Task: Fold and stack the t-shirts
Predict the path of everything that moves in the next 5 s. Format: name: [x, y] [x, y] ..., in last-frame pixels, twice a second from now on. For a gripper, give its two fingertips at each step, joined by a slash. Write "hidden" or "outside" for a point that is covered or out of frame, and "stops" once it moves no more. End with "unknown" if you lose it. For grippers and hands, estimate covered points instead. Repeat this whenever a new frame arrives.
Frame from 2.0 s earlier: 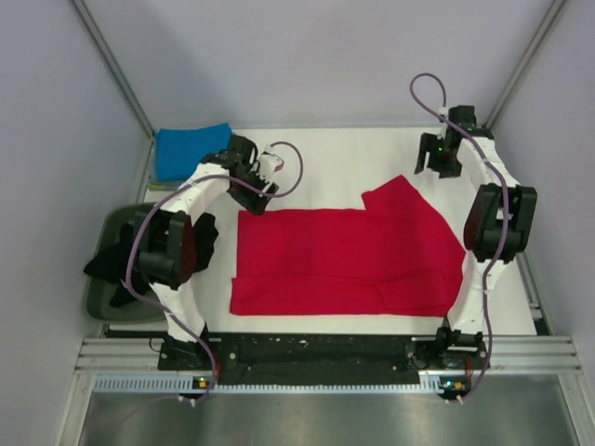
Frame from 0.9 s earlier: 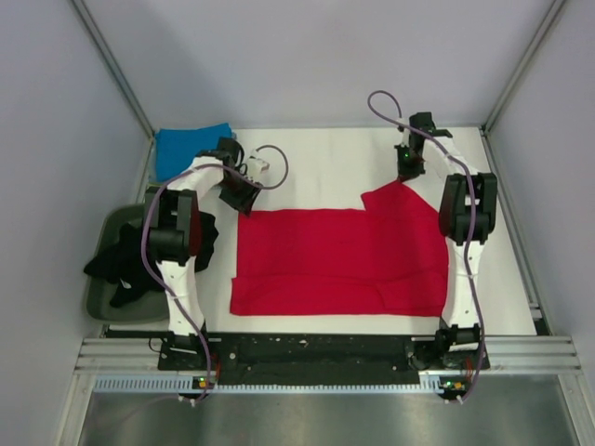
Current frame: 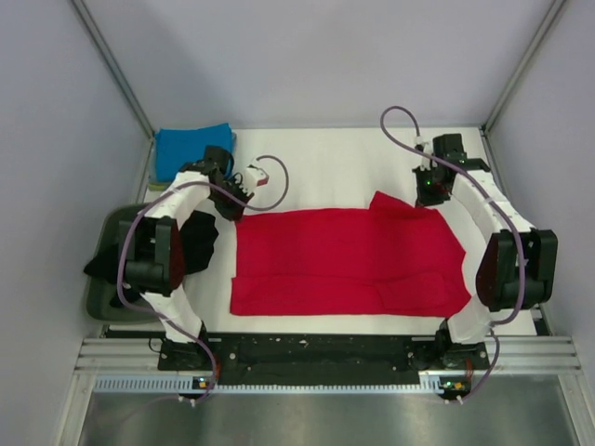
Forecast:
red t-shirt: [352, 260] [352, 273] [352, 277] [352, 278] [352, 278] [352, 278] [352, 279] [352, 279] [351, 275] [348, 268] [344, 261]
robot's left gripper: [240, 220]/[240, 220] [238, 233]/[238, 233] [239, 249]/[239, 249] [238, 257]/[238, 257] [237, 255]/[238, 264] [254, 265]/[254, 265] [246, 270]/[247, 276] [250, 252]/[253, 261] [233, 238]/[240, 248] [229, 249]/[236, 259] [223, 278]/[229, 290]
robot's right gripper: [418, 205]/[419, 205] [441, 238]/[441, 238] [448, 258]/[448, 258] [448, 267]/[448, 267] [435, 256]/[450, 252] [401, 255]/[405, 256] [392, 281]/[396, 282] [395, 252]/[407, 253] [433, 240]/[445, 244] [431, 228]/[434, 229] [400, 190]/[409, 192]

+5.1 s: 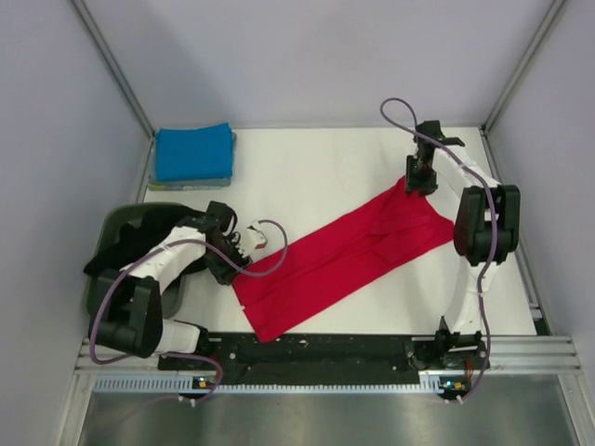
robot's left gripper: [223, 272]/[230, 284] [223, 267]/[231, 278] [223, 267]/[231, 278] [223, 267]/[231, 279] [224, 267]/[231, 279] [224, 267]/[232, 279] [224, 267]/[232, 279] [225, 267]/[232, 279] [225, 266]/[232, 278] [226, 266]/[233, 277] [234, 261]/[241, 270]
robot's right gripper: [408, 196]/[417, 197] [405, 208]/[405, 208] [408, 225]/[408, 225] [414, 229]/[414, 229] [395, 223]/[396, 223] [376, 226]/[383, 225] [380, 234]/[381, 233] [386, 244]/[387, 244] [385, 258]/[389, 258] [396, 248]/[404, 250] [441, 249]/[448, 255]

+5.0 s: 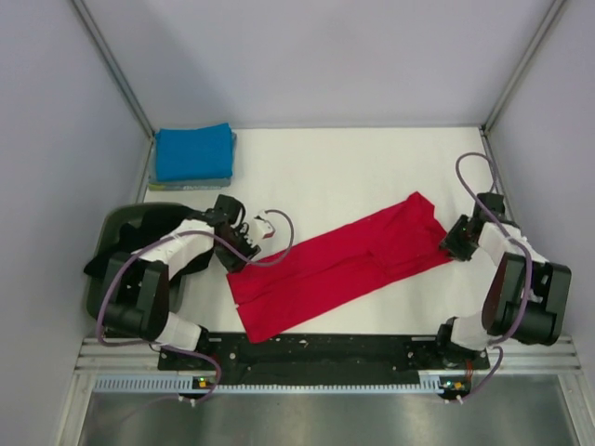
red t-shirt: [341, 268] [335, 254] [337, 240] [337, 240] [337, 240] [337, 241] [337, 238] [340, 229] [344, 215] [345, 210] [345, 210]
robot's left gripper: [235, 262]/[241, 271] [252, 292]/[254, 304] [265, 287]/[265, 310] [273, 294]/[267, 323] [279, 311]/[277, 317] [277, 314]/[277, 314] [275, 317]/[275, 317] [291, 275]/[291, 275] [305, 222]/[305, 222] [310, 210]/[310, 210] [304, 184]/[313, 198]
robot's right gripper: [441, 250]/[447, 255] [412, 193]/[413, 193] [398, 155]/[406, 158] [356, 210]/[364, 200] [340, 330]/[335, 312] [342, 339]/[335, 322] [341, 337]/[341, 337] [354, 277]/[354, 276] [367, 237]/[367, 236] [370, 223]/[370, 222] [376, 208]/[381, 201]

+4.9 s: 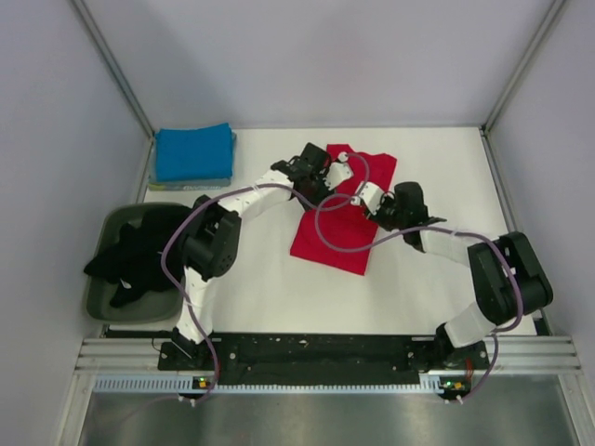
red t-shirt: [345, 210] [345, 210] [345, 210] [345, 210] [344, 213] [341, 228] [338, 243] [337, 243] [340, 239] [342, 235] [343, 230]
robot's left gripper: [305, 192]/[313, 205] [298, 206]/[303, 217] [298, 238]/[300, 257] [297, 243]/[298, 258] [296, 253]/[296, 253] [285, 270]/[285, 270] [278, 260]/[278, 260] [298, 222]/[298, 222] [312, 200]/[312, 200] [323, 192]/[323, 192] [324, 189]/[324, 190]
robot's right gripper: [375, 214]/[379, 207] [363, 223]/[370, 206] [360, 282]/[360, 267] [360, 272]/[360, 269] [363, 271]/[363, 270] [365, 279]/[365, 279] [367, 279]/[367, 278] [382, 248]/[382, 247] [389, 226]/[389, 225] [392, 220]/[392, 220] [390, 215]/[390, 215]

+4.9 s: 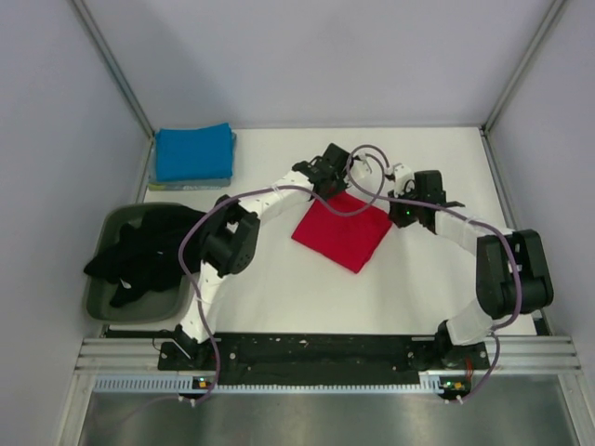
red t-shirt: [342, 231] [347, 225] [350, 219] stops
robot's left gripper: [325, 190]/[325, 190] [317, 167]/[327, 179] [311, 180]/[316, 185] [320, 217]/[322, 218] [307, 236]/[309, 238] [330, 177]/[330, 177] [327, 190]/[327, 190] [325, 186]/[325, 186] [308, 168]/[316, 174] [309, 200]/[325, 203] [322, 214]/[331, 214]
robot's right gripper: [390, 217]/[391, 217] [391, 204]/[392, 204] [389, 183]/[396, 182] [377, 238]/[378, 238] [388, 230]/[390, 230] [385, 224]/[389, 224] [373, 237]/[374, 237] [373, 245]/[373, 245] [377, 243]/[383, 244] [386, 231]/[397, 233] [388, 236]/[400, 239]

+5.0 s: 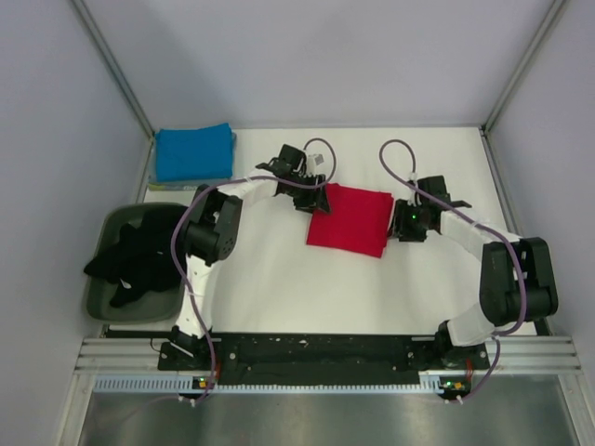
red t-shirt: [351, 219] [344, 218] [299, 206] [270, 191] [249, 167] [238, 158] [229, 152] [219, 146] [211, 144] [208, 147] [205, 145]
robot's left gripper: [320, 214]/[331, 213] [327, 218]/[327, 218] [275, 201]/[275, 201] [248, 181]/[248, 181] [236, 151]/[236, 151] [229, 143]/[229, 143] [220, 128]/[220, 128] [203, 123]/[203, 123] [181, 129]/[181, 129] [173, 138]/[173, 138] [165, 137]/[174, 139]
robot's right gripper: [388, 237]/[400, 239] [391, 238]/[403, 241] [394, 235]/[410, 238] [393, 233]/[423, 237] [395, 235]/[425, 238] [398, 235]/[429, 238] [399, 237]/[431, 239] stops

